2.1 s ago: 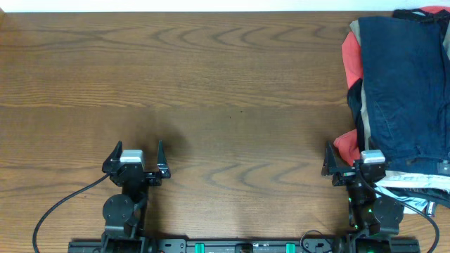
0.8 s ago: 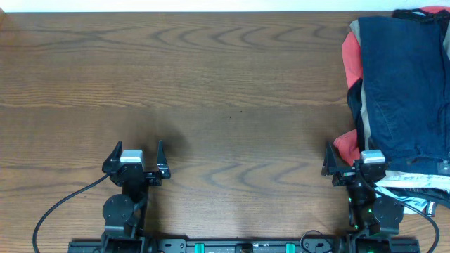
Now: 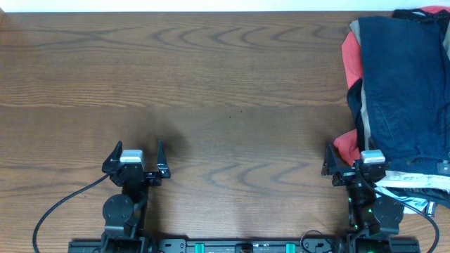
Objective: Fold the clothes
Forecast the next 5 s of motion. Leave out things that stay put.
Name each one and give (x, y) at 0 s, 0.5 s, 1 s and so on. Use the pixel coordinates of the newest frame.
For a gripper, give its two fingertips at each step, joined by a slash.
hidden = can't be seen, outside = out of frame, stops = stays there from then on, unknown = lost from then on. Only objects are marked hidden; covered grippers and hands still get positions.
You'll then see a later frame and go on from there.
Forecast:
navy blue shorts: (407, 95) (407, 95) (407, 95) (407, 95) (407, 95) (407, 95) (408, 94) (407, 95) (377, 97) (342, 100) (324, 102)
robot's left gripper: (123, 142)/(160, 143) (123, 142)/(160, 143) (127, 143)/(163, 144) (131, 145)/(168, 147) (135, 129)/(172, 131) (138, 130)/(174, 131) (138, 130)/(174, 131) (138, 130)/(174, 131) (138, 130)/(174, 131) (162, 137)/(193, 133) (220, 154)/(249, 148)
robot's right gripper: (328, 142)/(368, 139) (328, 142)/(368, 139) (329, 142)/(366, 141) (331, 140)/(369, 141) (332, 112)/(369, 114) (350, 84)/(381, 88) (371, 92)/(380, 94) (368, 88)/(368, 88) (238, 110)/(257, 101) (279, 112)/(315, 108) (329, 118)/(368, 125)

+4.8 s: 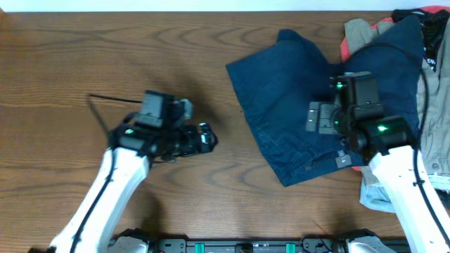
navy blue shorts: (324, 102) (324, 102) (319, 107) (269, 112) (195, 114) (184, 114) (184, 114) (184, 114) (184, 114) (184, 114) (193, 110)
robot's left gripper: (191, 146)/(220, 141) (250, 167)/(279, 160) (280, 169)/(281, 169) (195, 144)/(196, 143) (115, 134)/(135, 108) (164, 185)/(190, 164) (183, 206)/(208, 184) (188, 214)/(212, 189) (188, 209)/(202, 189) (181, 200)/(189, 184) (183, 191)/(184, 190)
robot's right gripper: (314, 113)/(353, 116) (330, 120)/(368, 127) (330, 121)/(369, 128) (337, 121)/(376, 130) (333, 120)/(371, 129) (308, 124)/(339, 130) (294, 119)/(314, 124) (293, 113)/(296, 114) (296, 115)/(296, 115) (297, 116)/(297, 116) (301, 123)/(301, 123)

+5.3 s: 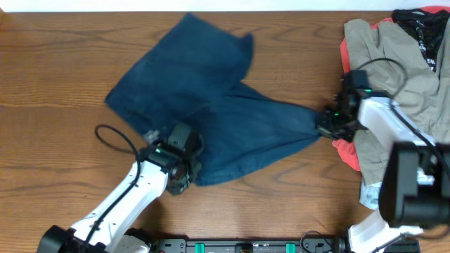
navy blue shorts: (207, 105) (227, 109) (226, 118) (222, 115) (209, 116) (195, 118) (195, 118) (195, 118) (196, 118) (198, 122) (202, 130)
robot's left gripper: (189, 176)/(190, 175) (185, 169)/(186, 169) (167, 170)/(168, 170) (142, 152)/(142, 152) (123, 143)/(123, 142) (107, 145)/(115, 123) (94, 164)/(110, 133) (102, 155)/(125, 131) (122, 144)/(131, 136) (136, 147)/(137, 147) (151, 126)/(152, 125)
robot's right gripper: (324, 134)/(324, 134) (355, 142)/(355, 142) (361, 107)/(361, 107) (306, 64)/(306, 64) (267, 69)/(267, 69) (237, 64)/(253, 61) (251, 94)/(261, 93) (268, 115)/(281, 112) (275, 119)/(282, 118) (280, 96)/(284, 96) (243, 115)/(244, 114)

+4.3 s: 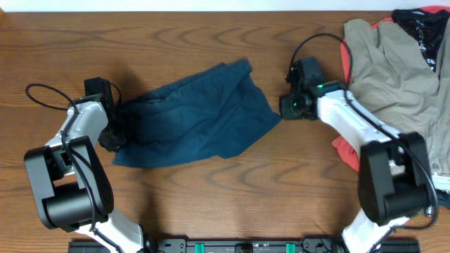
navy blue shorts: (196, 118) (200, 127) (204, 135) (208, 144) (219, 147) (231, 150) (243, 153) (243, 153) (244, 150) (246, 146) (248, 142)
robot's left gripper: (129, 141)/(130, 140) (145, 128)/(146, 128) (157, 122)/(158, 121) (158, 121)/(160, 121) (172, 120)/(173, 120) (226, 123)/(232, 122) (207, 105)/(224, 100) (188, 106)/(205, 99) (195, 125)/(211, 119) (191, 144)/(208, 138) (181, 137)/(202, 129)
robot's right gripper: (285, 110)/(291, 110) (263, 101)/(263, 101) (212, 141)/(212, 141) (214, 140)/(219, 137) (267, 125)/(269, 125) (263, 133)/(263, 133) (299, 129)/(305, 129) (254, 109)/(259, 108) (260, 157)/(263, 156) (269, 161)/(277, 159) (265, 132)/(283, 126)

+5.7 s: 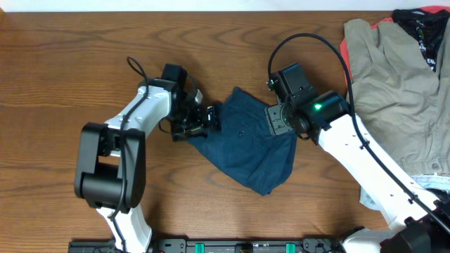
navy blue shorts: (249, 141) (251, 141) (253, 142) (256, 143) (258, 143) (178, 105) (136, 91) (114, 87) (112, 86) (88, 87) (82, 87)
robot's left gripper: (195, 136)/(221, 129) (209, 136)/(209, 136) (145, 107)/(155, 100) (188, 139)/(210, 129) (217, 146)/(217, 146) (134, 97)/(134, 96) (56, 111)/(66, 92) (120, 84)/(143, 67) (161, 85)/(190, 82) (114, 105)/(143, 95) (134, 97)/(163, 89)
robot's right gripper: (274, 117)/(297, 110) (283, 117)/(305, 112) (291, 116)/(314, 112) (291, 118)/(315, 114) (292, 118)/(315, 114) (292, 119)/(315, 115) (297, 119)/(320, 116) (294, 118)/(318, 116) (294, 121)/(318, 119) stops

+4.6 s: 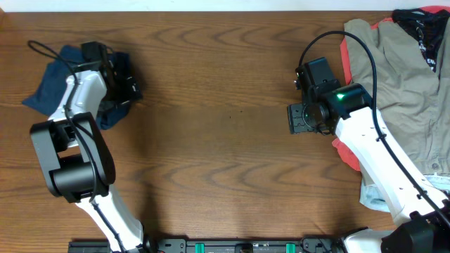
robot's left gripper: (107, 107)/(136, 96) (147, 93)/(177, 88) (161, 147)/(193, 149) (149, 146)/(185, 148) (121, 154)/(163, 158) (119, 158)/(161, 162) stops
robot's right gripper: (294, 121)/(318, 119) (298, 118)/(323, 118) (323, 126)/(357, 135) (329, 137)/(365, 146) (338, 150)/(378, 156) (337, 157)/(377, 163) (339, 160)/(378, 167) (337, 149)/(378, 149) (330, 143)/(370, 142) stops

